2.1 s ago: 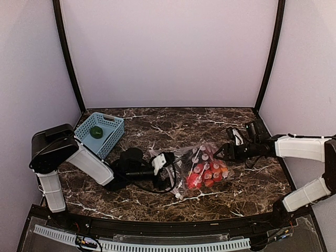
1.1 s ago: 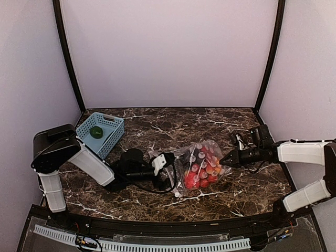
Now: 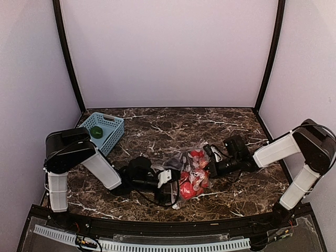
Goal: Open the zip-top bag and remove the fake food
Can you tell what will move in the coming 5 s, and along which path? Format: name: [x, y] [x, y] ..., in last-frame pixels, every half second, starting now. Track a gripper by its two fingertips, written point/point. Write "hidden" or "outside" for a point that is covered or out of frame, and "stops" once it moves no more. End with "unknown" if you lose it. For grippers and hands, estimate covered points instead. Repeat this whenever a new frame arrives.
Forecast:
clear zip-top bag: [187, 176] [186, 176] [185, 173] [184, 179] [184, 183] [188, 180] [185, 174] [184, 173] [185, 173] stops
red toy apple: [187, 190] [186, 190] [181, 188] [183, 195] [184, 199] [184, 198] [168, 183] [170, 182] [168, 180] [165, 180] [169, 181]
purple toy eggplant: [177, 164] [176, 165] [178, 163] [176, 168] [175, 172] [177, 171] [177, 163] [177, 162] [178, 162] stops
bunch of small red toy fruit: [196, 172] [196, 174] [196, 173] [195, 177] [195, 179] [197, 179] [191, 176] [192, 175] [192, 175] [193, 174] [195, 173]
robot's left gripper: [180, 179]/[182, 198] [177, 181]/[179, 194] [161, 164]/[165, 171] [174, 178]/[177, 198] [179, 188]/[178, 209] [189, 186]/[190, 206] [168, 177]/[172, 190] [165, 174]/[170, 190] [168, 171]/[173, 187] [167, 175]/[171, 187] [159, 177]/[164, 190]
robot's right gripper: [199, 176]/[199, 176] [200, 178]/[200, 178] [208, 173]/[208, 173] [201, 180]/[202, 180] [201, 183]/[201, 183] [201, 183]/[201, 183] [213, 174]/[213, 174] [214, 175]/[214, 175] [214, 175]/[215, 175] [215, 175]/[215, 175] [218, 173]/[218, 173]

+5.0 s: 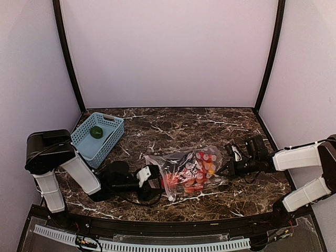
red toy apple: [169, 181] [171, 180] [176, 180] [173, 180] [166, 181] [149, 172] [110, 130] hidden hidden [106, 127] [106, 127]
robot's left gripper: [159, 177]/[164, 190] [162, 171]/[167, 184] [169, 163]/[175, 176] [175, 173]/[181, 188] [167, 176]/[172, 188] [151, 170]/[157, 181] [106, 126]/[117, 126] [97, 128]/[107, 125] [100, 131]/[113, 128] [105, 125]/[120, 124] [135, 156]/[143, 163]

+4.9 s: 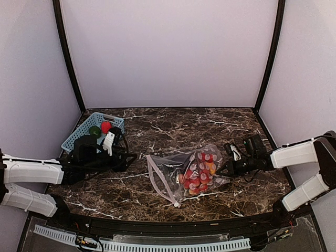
clear zip-top bag: [187, 173] [190, 173] [193, 170] [194, 168] [193, 165] [190, 169] [190, 169] [192, 169] [192, 169] [191, 169] [193, 169]
bunch of small red toy fruit: [198, 174] [197, 173] [198, 170] [199, 168] [198, 165] [195, 169] [194, 170] [196, 170] stops
orange toy food: [211, 167] [211, 167] [211, 164] [212, 163] [210, 158] [205, 161] [205, 162] hidden hidden hidden hidden
robot's left gripper: [127, 150]/[137, 156] [152, 174]/[157, 183] [168, 158]/[175, 173] [168, 156]/[175, 173] [170, 154]/[178, 171] [178, 161]/[183, 180] [168, 157]/[174, 175] [183, 170]/[185, 189] [188, 171]/[189, 186] [168, 181]/[169, 187] [169, 161]/[174, 174]
robot's right gripper: [218, 172]/[218, 172] [217, 171]/[218, 171] [215, 168]/[220, 169] [221, 152]/[228, 155] [214, 152]/[216, 153] [206, 160]/[206, 160] [210, 160]/[210, 160] [207, 162]/[207, 162] [205, 165]/[205, 165] [216, 158]/[217, 158] [215, 160]/[215, 160]

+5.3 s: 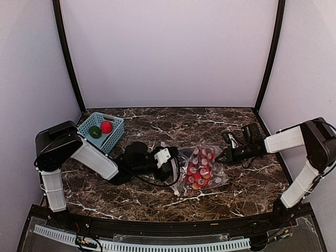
purple toy eggplant: [182, 159] [184, 156] [185, 156] [177, 162] [170, 171] [170, 171] [170, 171] [154, 173] [119, 141] [94, 131] [90, 141]
robot's left gripper: [173, 153]/[180, 170] [175, 153]/[182, 169] [181, 151]/[188, 165] [171, 162]/[176, 173] [163, 171]/[167, 182] [161, 170]/[167, 185] [166, 170]/[171, 184] [149, 173]/[155, 187] [109, 143]/[120, 148] [85, 135]/[96, 130] [87, 148]/[98, 143]
robot's right gripper: [216, 160]/[216, 160] [215, 158]/[215, 159] [209, 160]/[209, 160] [216, 159]/[216, 159] [218, 157]/[218, 157] [220, 158]/[220, 158] [220, 157]/[220, 157] [221, 157]/[221, 157] stops

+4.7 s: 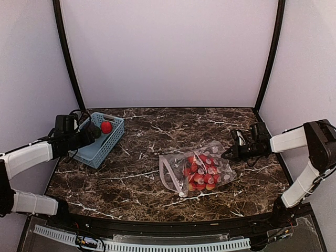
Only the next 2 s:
purple toy eggplant: [88, 134] [91, 145] [88, 150] [86, 151] hidden
robot's left gripper: [84, 139]/[94, 134] [86, 147]/[100, 141] [104, 135]/[116, 134] [149, 167]/[154, 171] [172, 171]/[174, 175]
robot's right gripper: [223, 156]/[223, 156] [223, 156]/[223, 156] [222, 155]/[222, 155] [218, 157]/[219, 157] [215, 160]/[215, 160]

